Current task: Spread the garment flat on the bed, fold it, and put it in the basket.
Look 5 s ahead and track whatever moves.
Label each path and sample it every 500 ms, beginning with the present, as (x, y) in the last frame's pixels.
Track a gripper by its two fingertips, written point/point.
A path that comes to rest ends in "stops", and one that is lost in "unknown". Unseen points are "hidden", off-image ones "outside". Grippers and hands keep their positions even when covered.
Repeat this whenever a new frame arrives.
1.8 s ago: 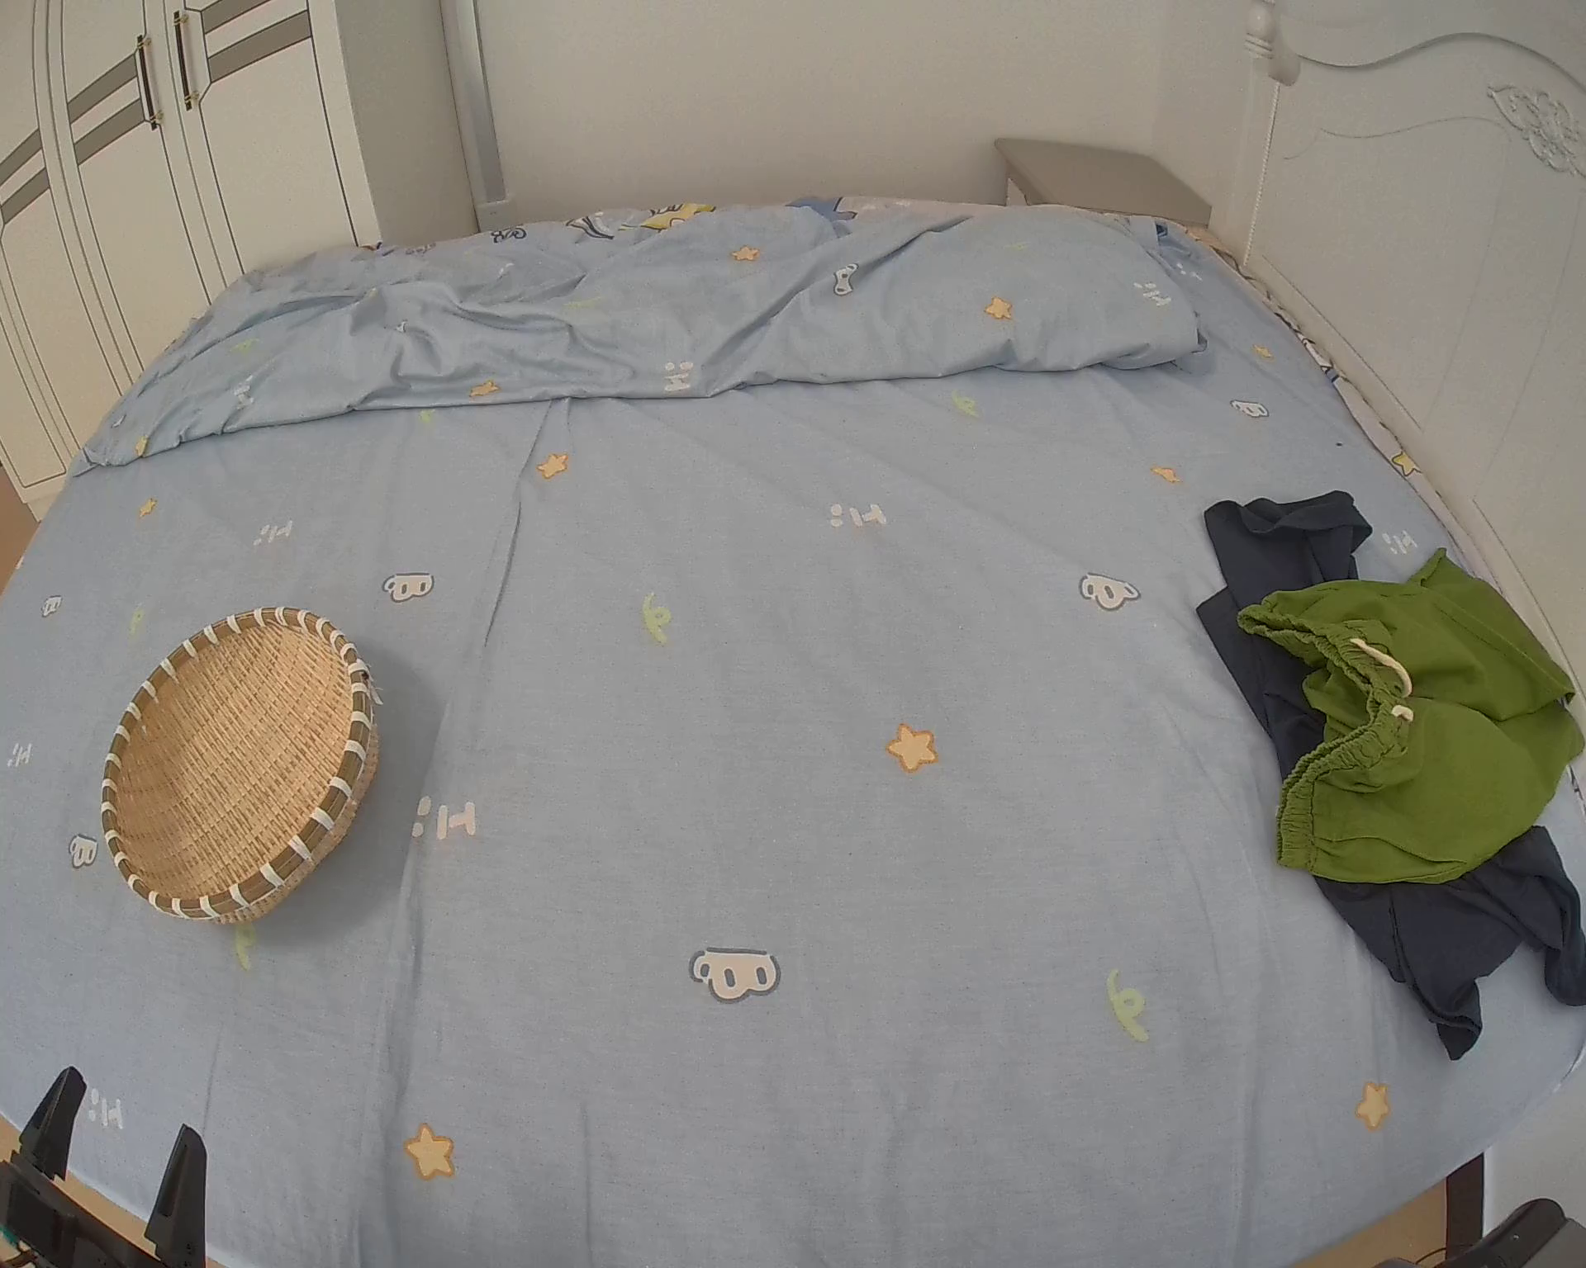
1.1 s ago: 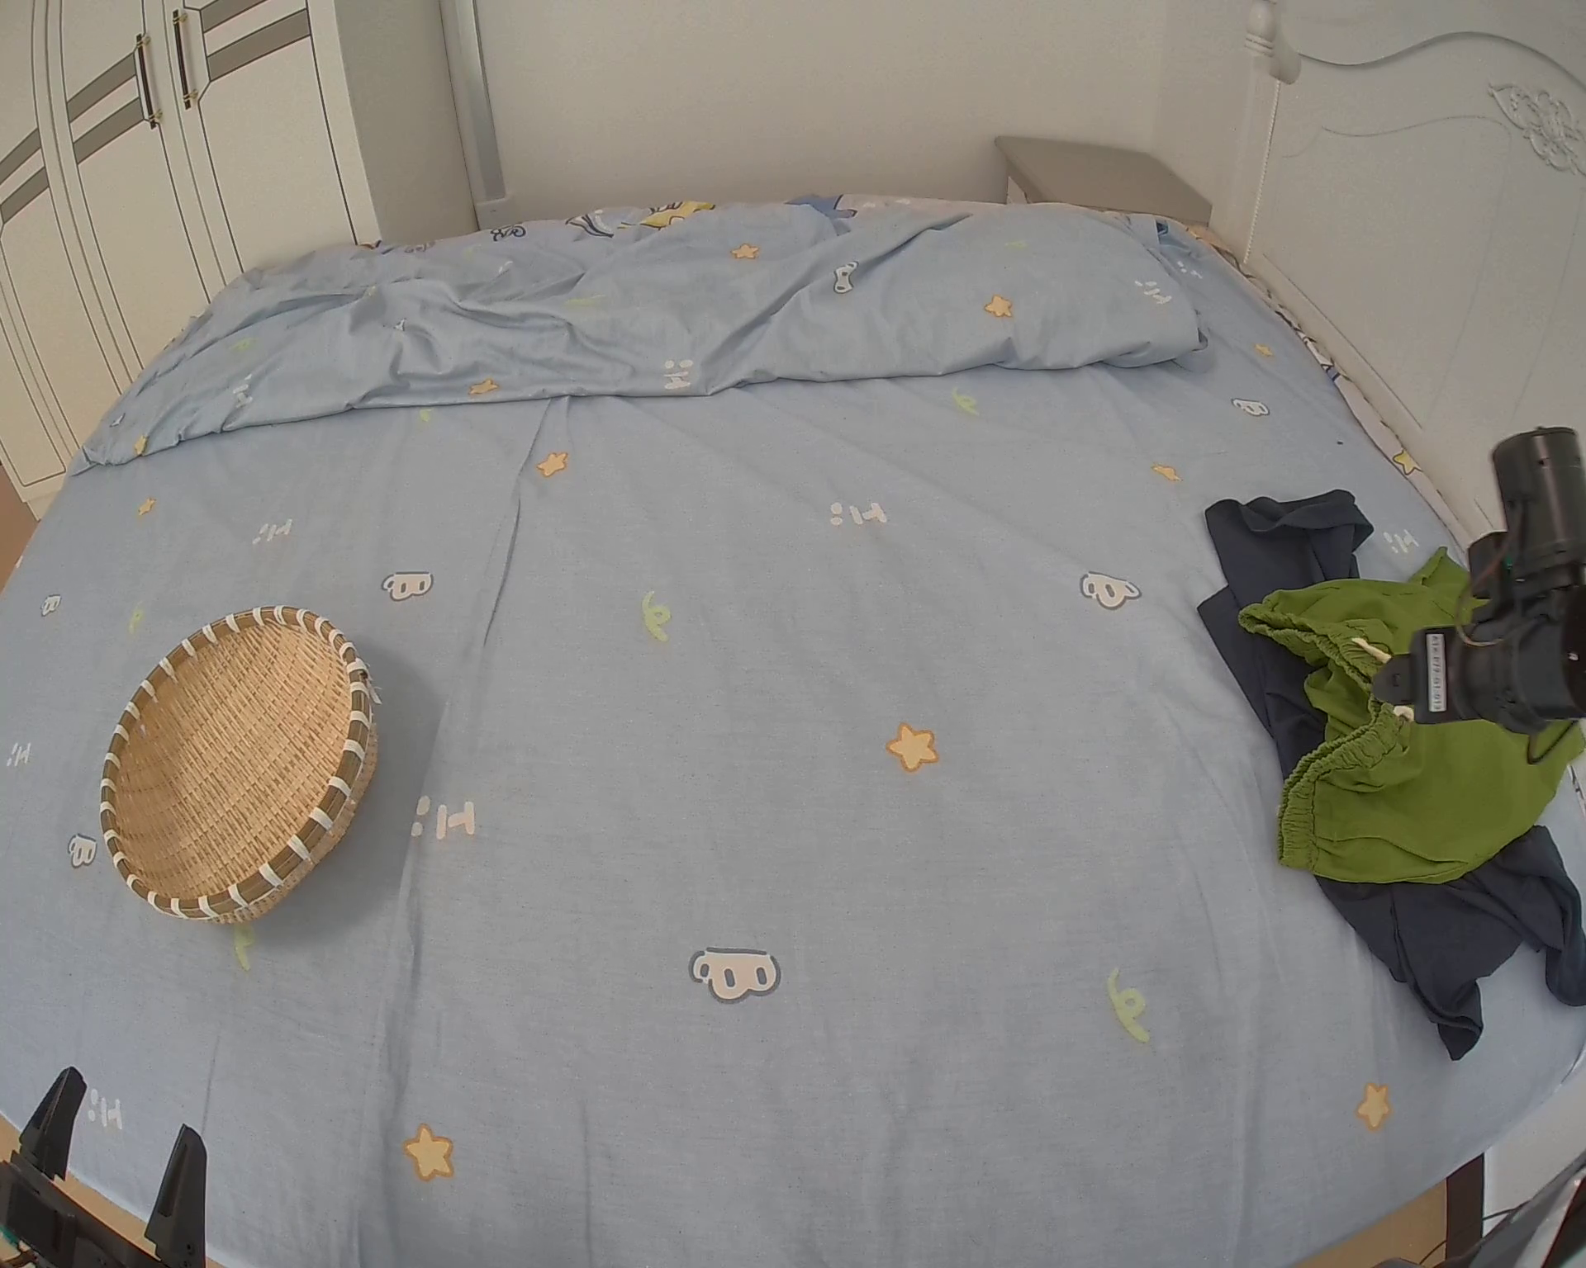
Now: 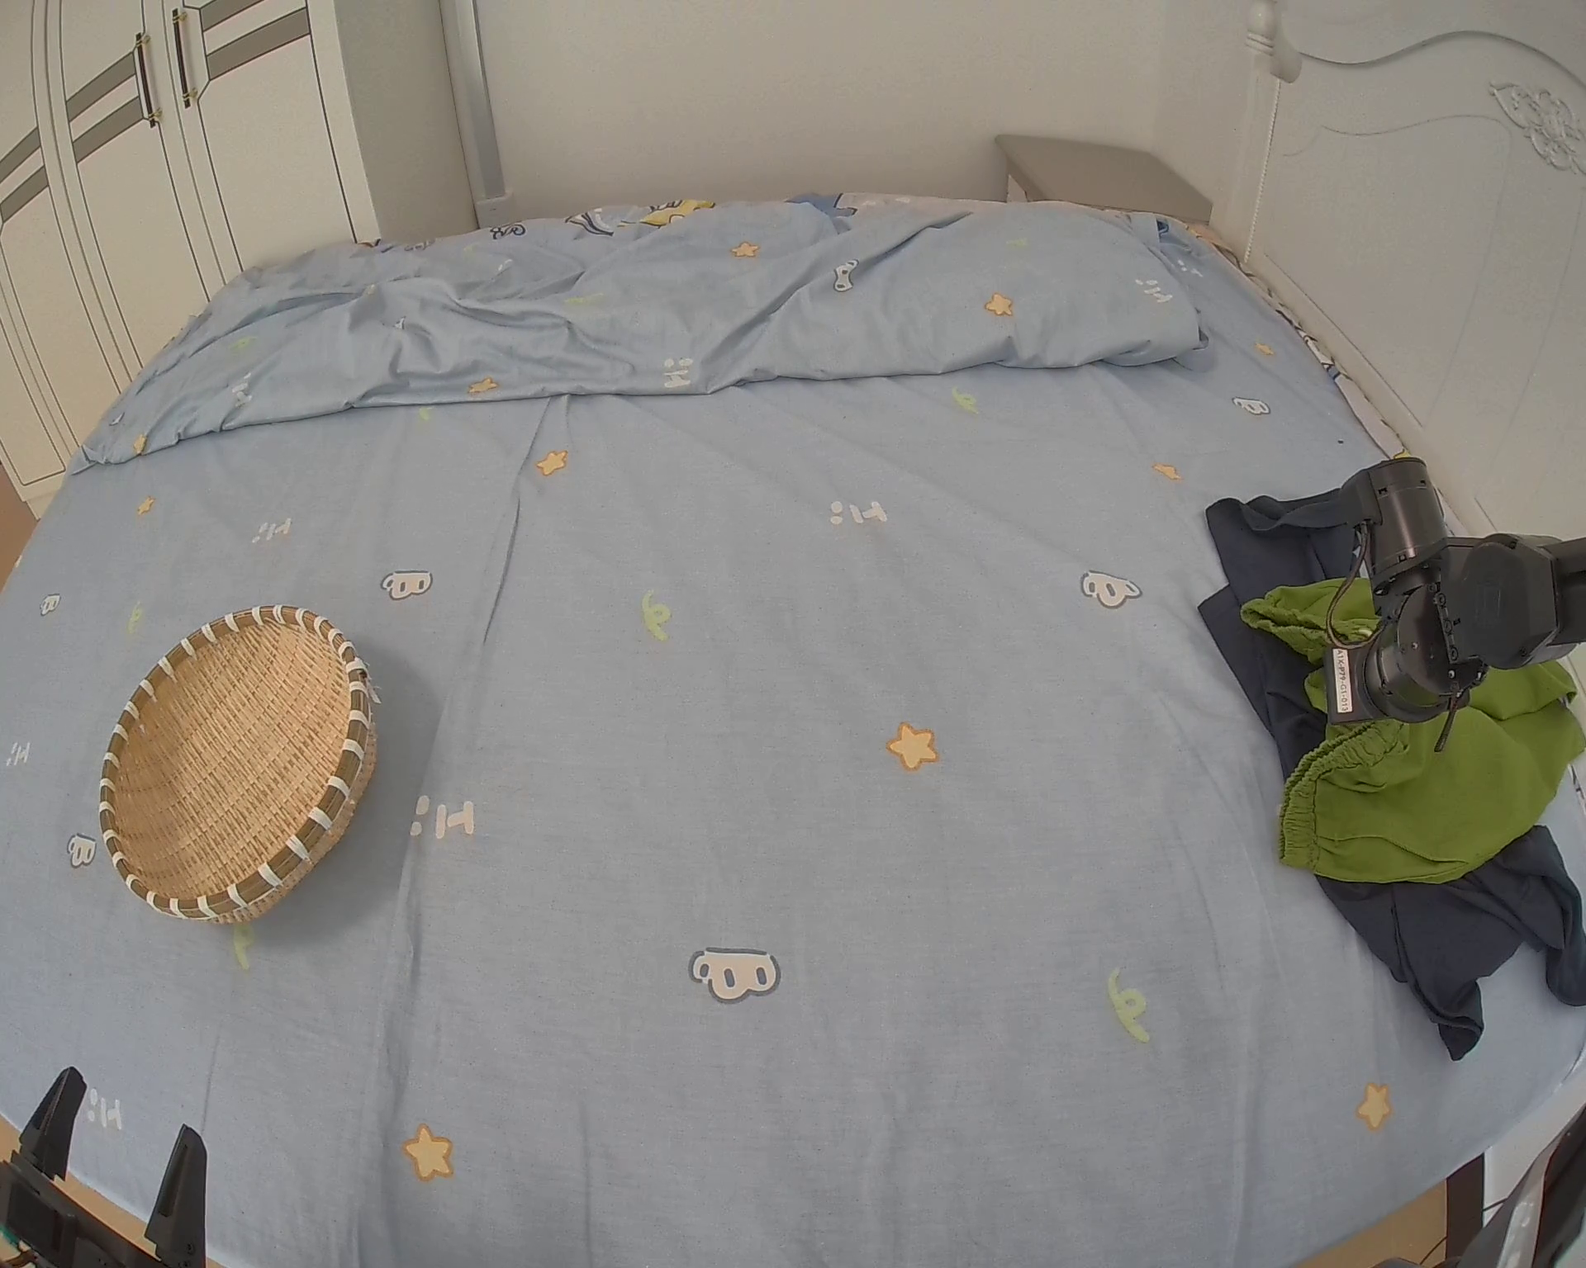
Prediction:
green drawstring shorts: (1420, 726) (1427, 731) (1387, 731) (1296, 736) (1161, 773) (1026, 810) (965, 834) (927, 847) stops
robot's left gripper: (72, 1064)/(183, 1124) (71, 1063)/(182, 1124) (71, 1063)/(182, 1124) (71, 1063)/(182, 1124) (72, 1064)/(183, 1124) (71, 1064)/(183, 1124) (72, 1063)/(183, 1124) (69, 1062)/(181, 1122) outside/(56, 1043) (239, 902)/(272, 910) (477, 999)/(539, 974)
robot's right gripper: (1358, 697)/(1380, 694) (1362, 681)/(1374, 679) (1280, 629)/(1293, 633) (1122, 563)/(1137, 570) (835, 554)/(855, 562) (739, 609)/(758, 615) (667, 605)/(685, 611) (585, 643)/(740, 686) (735, 578)/(871, 644) (1009, 612)/(1106, 690) (1158, 641)/(1224, 720)

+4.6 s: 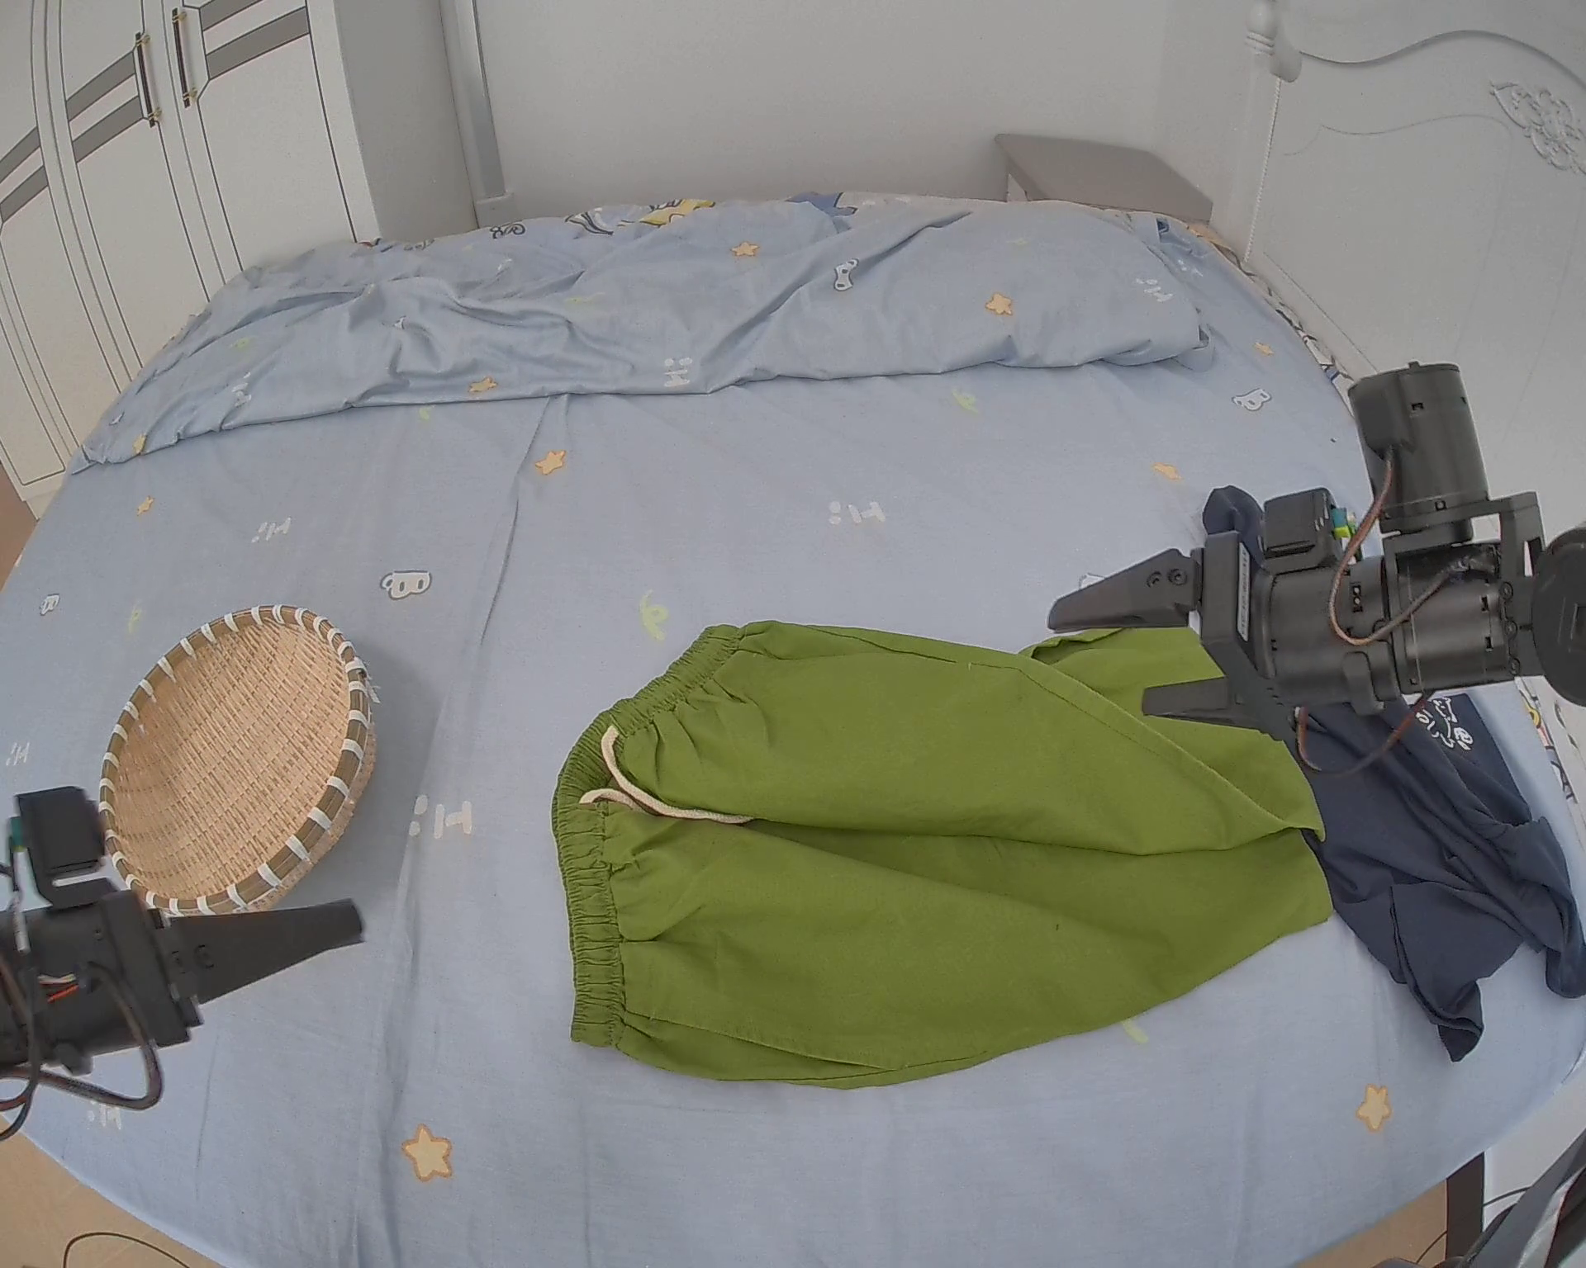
green drawstring shorts: (927, 847) (927, 847) (927, 847) (924, 847) (912, 844) (872, 852) (872, 852) (872, 852) (872, 852) (874, 848) (857, 891)
robot's left gripper: (296, 907)/(338, 902) (510, 1027)/(574, 1002) (578, 1046)/(644, 1012) (595, 995)/(644, 957) (556, 987)/(562, 980) (497, 966)/(502, 959) (499, 960)/(504, 953) (502, 958)/(507, 951) (503, 957)/(508, 951) (499, 948)/(503, 941) (474, 1006)/(478, 998)
robot's right gripper: (1048, 624)/(1138, 702) (1177, 643)/(1238, 721) (1217, 640)/(1271, 719) (1218, 643)/(1271, 721) (1216, 695)/(1271, 770) (1205, 912)/(1263, 953) (1234, 949)/(1281, 986) (1219, 949)/(1247, 994) (1212, 940)/(1239, 985) (1243, 964)/(1245, 968) (1250, 991)/(1253, 995)

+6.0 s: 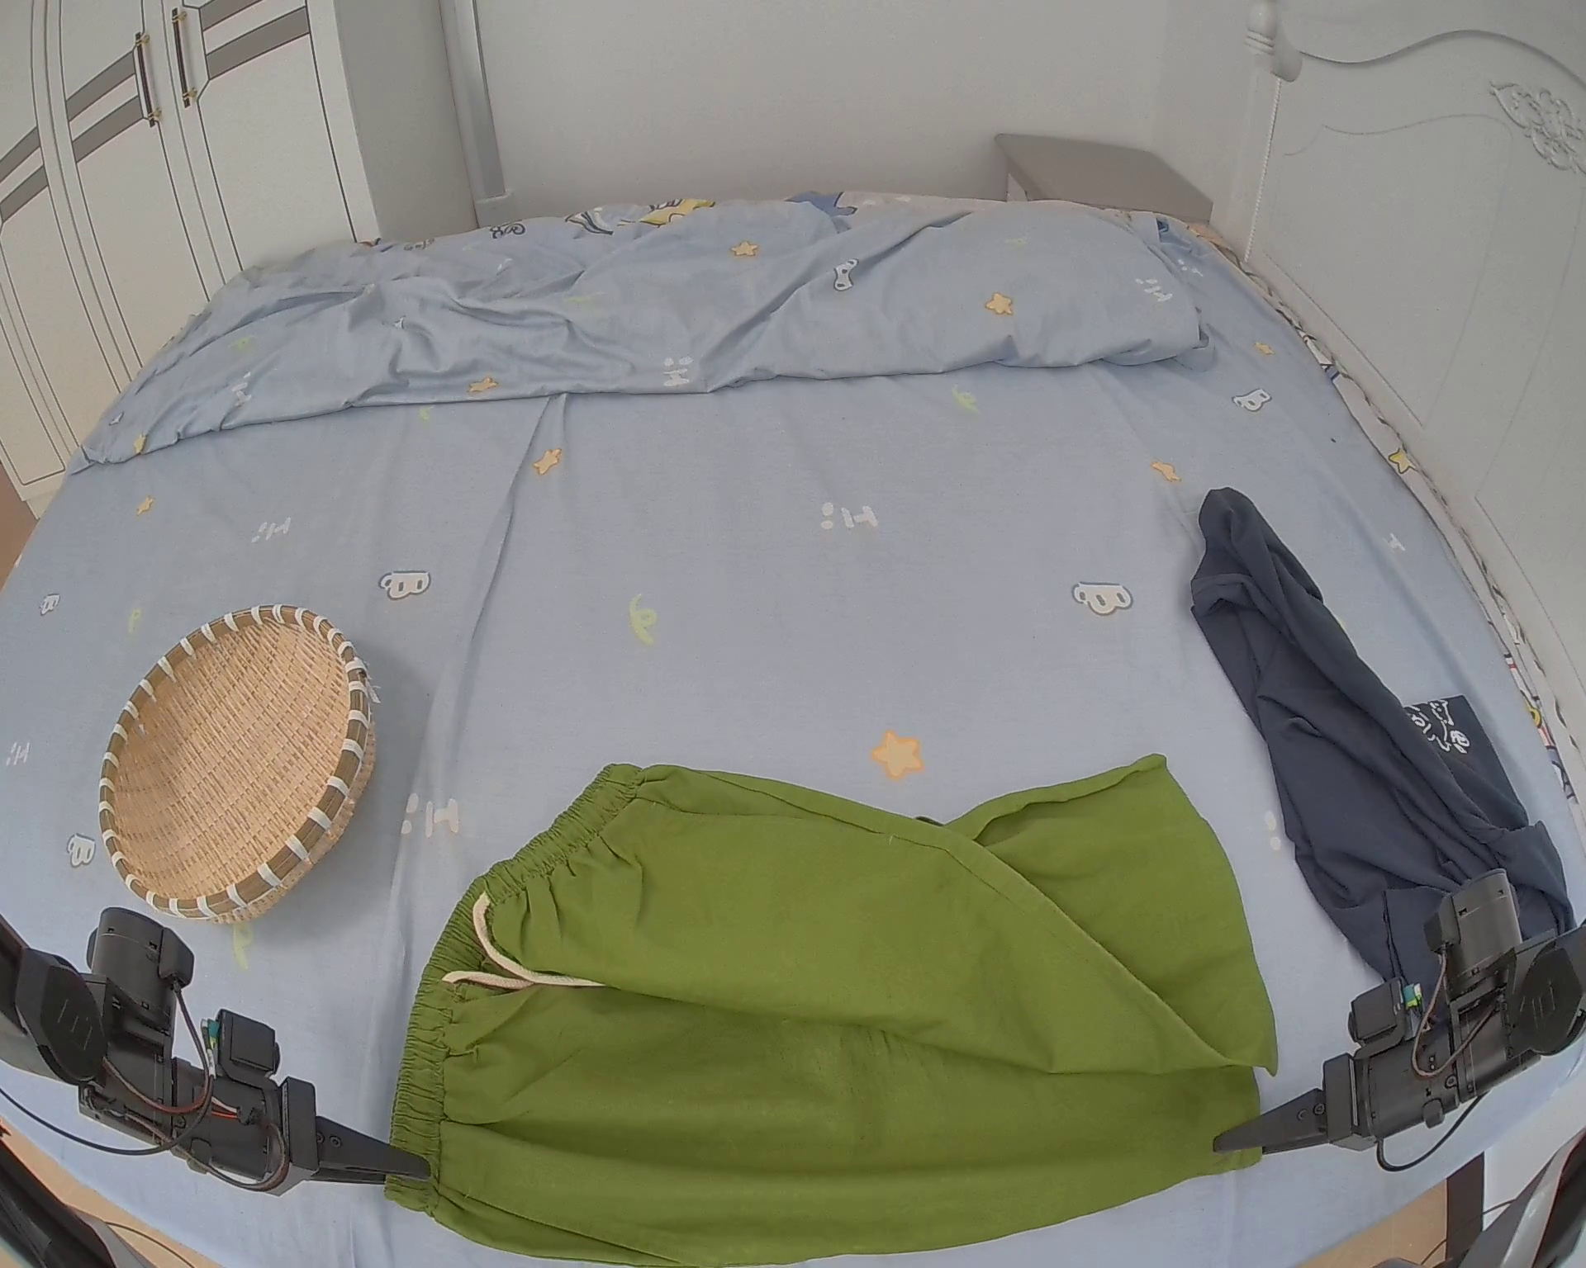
green drawstring shorts: (825, 1010) (825, 1010) (825, 1010) (825, 1010) (825, 1010) (825, 1010) (815, 998) (803, 978) stops
robot's left gripper: (402, 1167)/(418, 1159) (360, 1133)/(414, 1107) (357, 801)/(413, 755) (534, 736)/(605, 687) (580, 786)/(652, 741) (619, 785)/(631, 778) (578, 742)/(585, 737) (537, 705)/(543, 700) stops
robot's right gripper: (1212, 1146)/(1235, 1150) (1249, 1061)/(1294, 1071) (1322, 825)/(1363, 833) (1306, 750)/(1350, 751) (1292, 757)/(1337, 755) (1285, 762)/(1332, 758) (1265, 784)/(1313, 780) (1236, 817)/(1288, 816) (1227, 852)/(1278, 832) (1208, 956)/(1260, 912) (1196, 981)/(1249, 936)

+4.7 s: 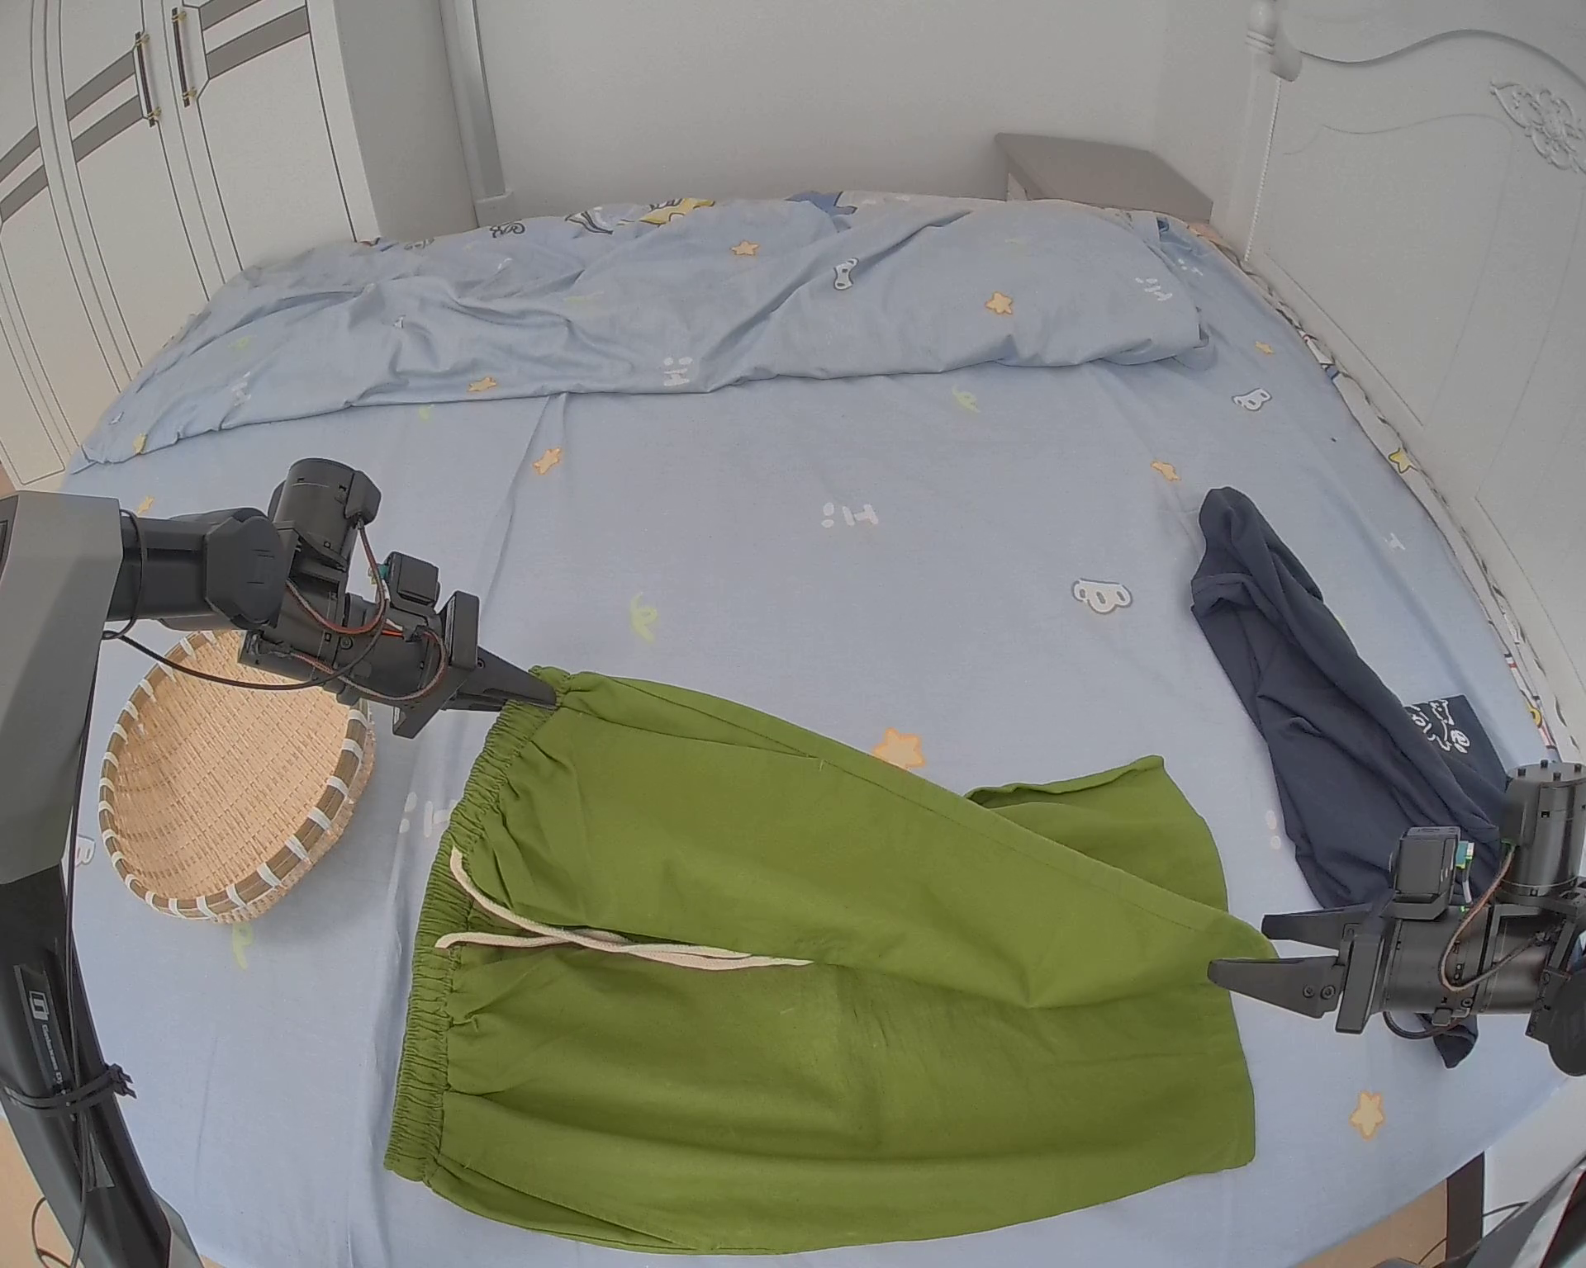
green drawstring shorts: (798, 968) (798, 968) (798, 968) (815, 954) (827, 889) (822, 868) (822, 862) (833, 852) (835, 864) (837, 877) (832, 858)
robot's left gripper: (535, 694)/(541, 688) (532, 694)/(538, 688) (530, 693)/(536, 688) (501, 672)/(507, 666) (450, 633)/(456, 627) (430, 611)/(436, 606) (436, 620)/(443, 616) (440, 628)/(446, 623) (439, 633)/(446, 629) (439, 632)/(445, 627) (446, 600)/(452, 596)
robot's right gripper: (1205, 971)/(1256, 925) (1193, 978)/(1240, 939) (1209, 948)/(1214, 944) (1216, 770)/(1220, 769) (1190, 560)/(1195, 561) (1140, 502)/(1146, 504) (1112, 515)/(1119, 517) (1176, 488)/(1181, 490) (1273, 599)/(1277, 598) (1237, 578)/(1242, 578) (1164, 481)/(1170, 482)

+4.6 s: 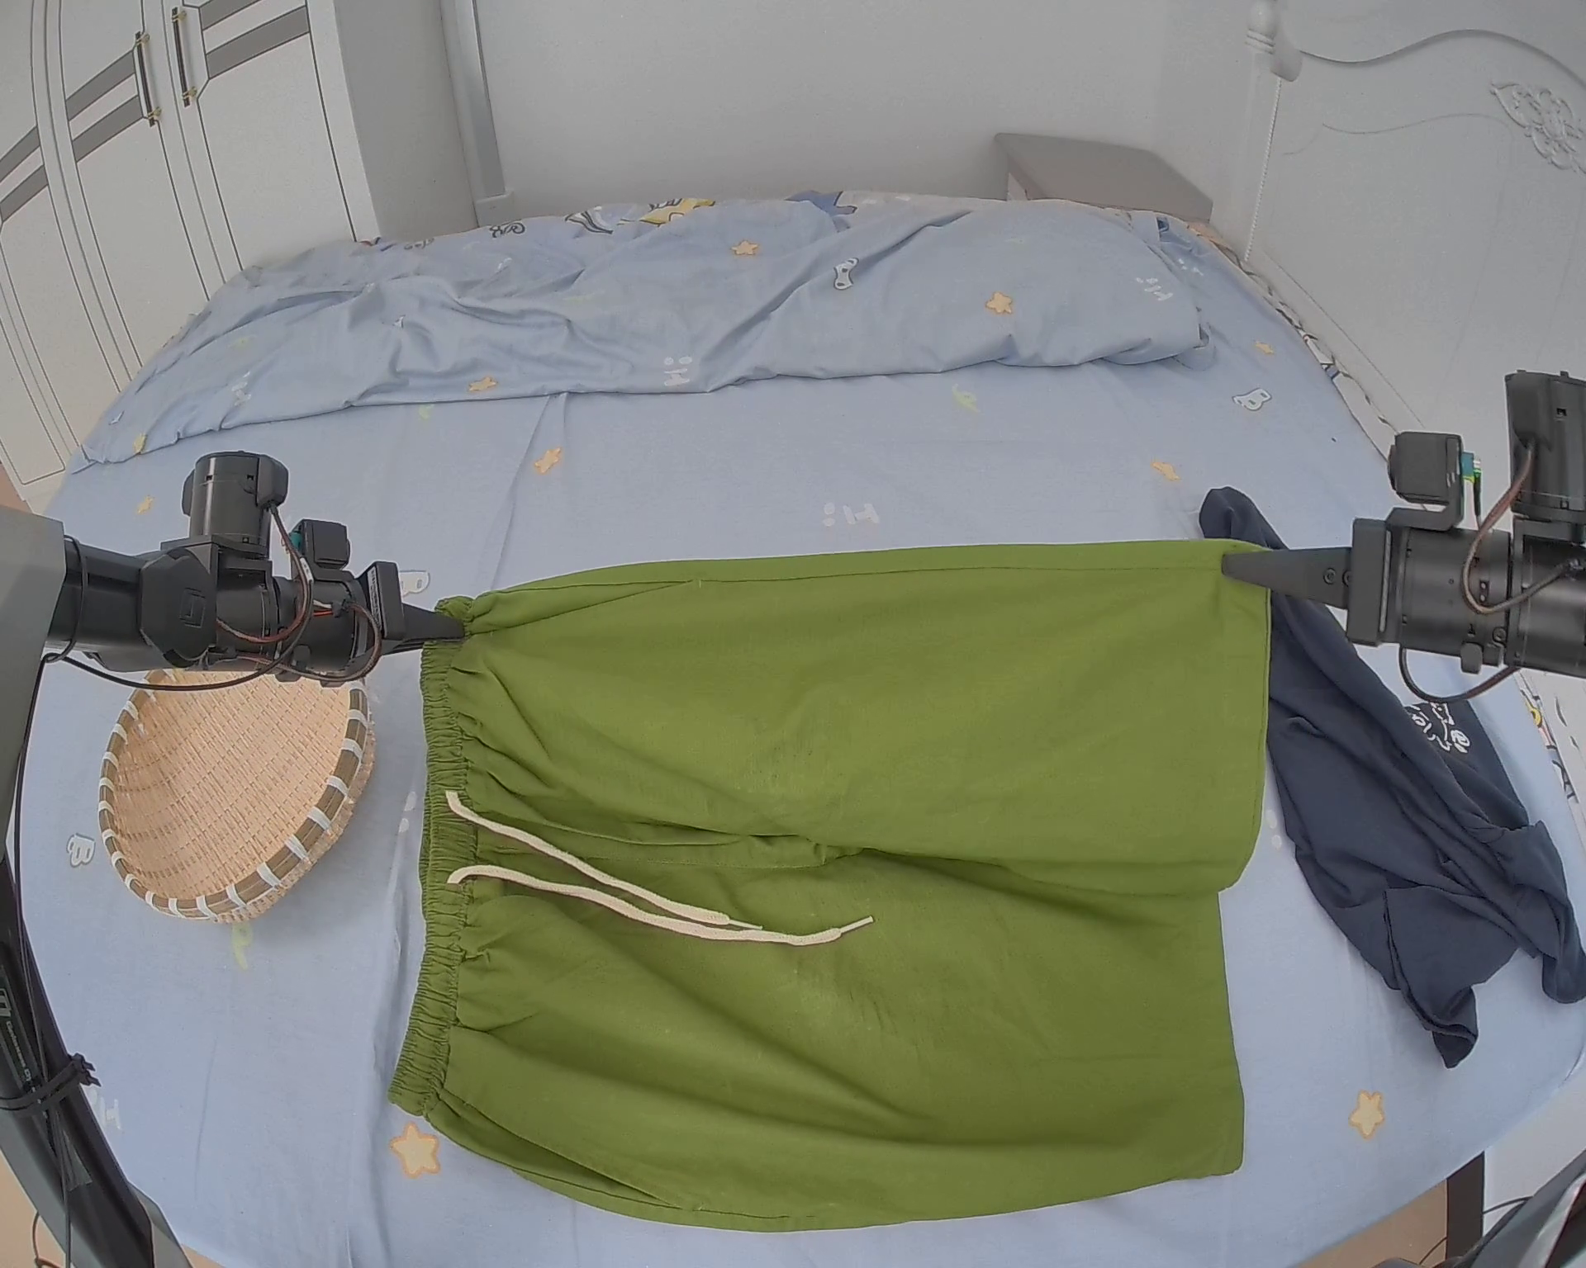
green drawstring shorts: (838, 879) (831, 853) (825, 848) (822, 868) (820, 884) stops
robot's left gripper: (442, 628)/(449, 624) (444, 592)/(451, 588) (442, 577)/(449, 573) (439, 592)/(463, 577) (433, 598)/(502, 556) (425, 750)/(495, 686) (420, 1028)/(478, 977) (407, 1068)/(460, 1025) (409, 1075)/(463, 1036) (418, 1031)/(436, 1017) (414, 1044)/(419, 1040)
robot's right gripper: (1221, 565)/(1227, 565) (1150, 467)/(1156, 468) (1120, 487)/(1126, 488) (1083, 528)/(1122, 534) (1090, 530)/(1162, 550) (1150, 727)/(1223, 751) (1168, 963)/(1233, 964) (1171, 997)/(1232, 992) (1163, 1000)/(1226, 994) (1163, 1004)/(1226, 999) (1172, 1075)/(1236, 1066)

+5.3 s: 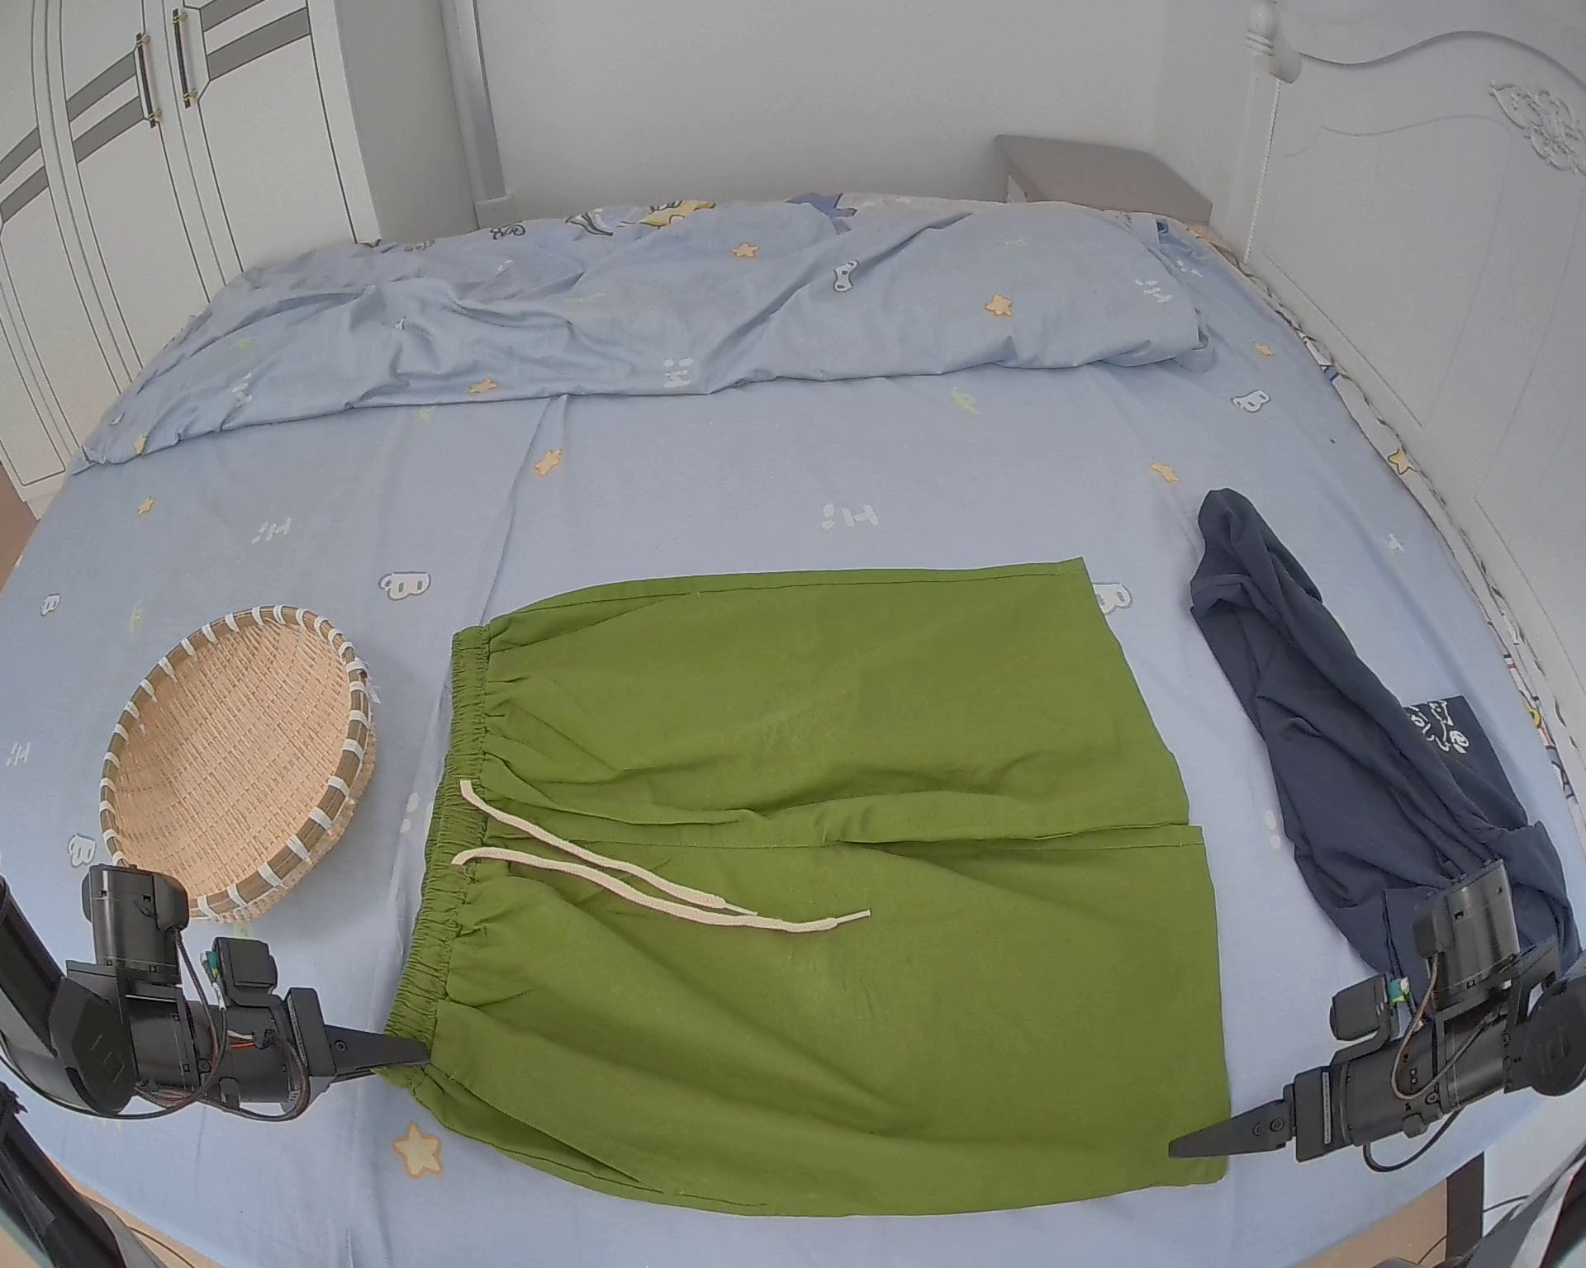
green drawstring shorts: (820, 889) (820, 889) (820, 889) (828, 892) (830, 926) (821, 903) (815, 815) (823, 750) (822, 725) stops
robot's left gripper: (411, 1046)/(416, 1042) (411, 1044)/(416, 1040) (411, 1044)/(415, 1040) (412, 1049)/(416, 1045) (405, 1149)/(410, 1145) (390, 1107)/(394, 1101) (368, 920)/(372, 910) (388, 720)/(393, 708) (413, 664)/(418, 654) (417, 657)/(422, 647) (423, 675)/(435, 648)
robot's right gripper: (1166, 1150)/(1231, 1134) (1131, 1181)/(1189, 1162) (1137, 1181)/(1173, 1172) (1186, 1187)/(1191, 1186) (1203, 1203)/(1209, 1201) (1210, 1116)/(1215, 1116) (1224, 790)/(1229, 793) (1171, 598)/(1177, 604) (1124, 526)/(1129, 532) (1096, 517)/(1102, 521) (1082, 554)/(1088, 559)

